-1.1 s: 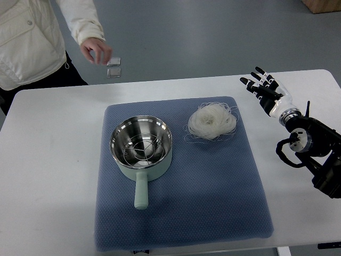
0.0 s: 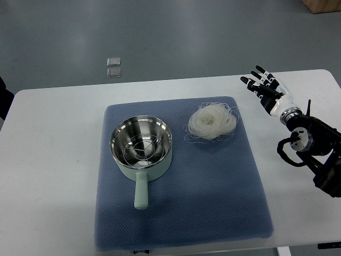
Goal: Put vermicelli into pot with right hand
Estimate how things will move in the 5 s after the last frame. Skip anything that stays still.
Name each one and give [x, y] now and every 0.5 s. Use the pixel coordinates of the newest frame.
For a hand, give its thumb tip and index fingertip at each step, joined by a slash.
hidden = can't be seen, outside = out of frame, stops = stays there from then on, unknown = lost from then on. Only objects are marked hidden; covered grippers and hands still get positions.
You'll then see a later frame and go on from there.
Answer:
white vermicelli bundle: [212, 122] [212, 122] [212, 122] [212, 122] [212, 122] [212, 122] [213, 122] [215, 123] [217, 121] [200, 87] [177, 99]
black and white robot hand: [249, 86]/[241, 78] [253, 83]/[245, 75] [253, 84]/[246, 76] [251, 74]/[243, 66] [228, 99]/[210, 69] [223, 120]/[192, 97] [216, 134]/[184, 116] [228, 134]/[200, 117] [224, 129]/[202, 115] [205, 94]/[187, 75] [183, 105]/[163, 86]

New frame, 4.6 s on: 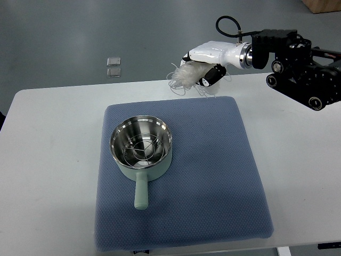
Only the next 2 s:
white vermicelli bundle: [195, 76] [171, 107] [148, 136] [143, 138] [142, 139]
black and white robot hand: [199, 83]/[182, 62] [177, 113]/[156, 94] [157, 140]/[131, 123] [160, 142]/[124, 117] [178, 101]/[160, 65]

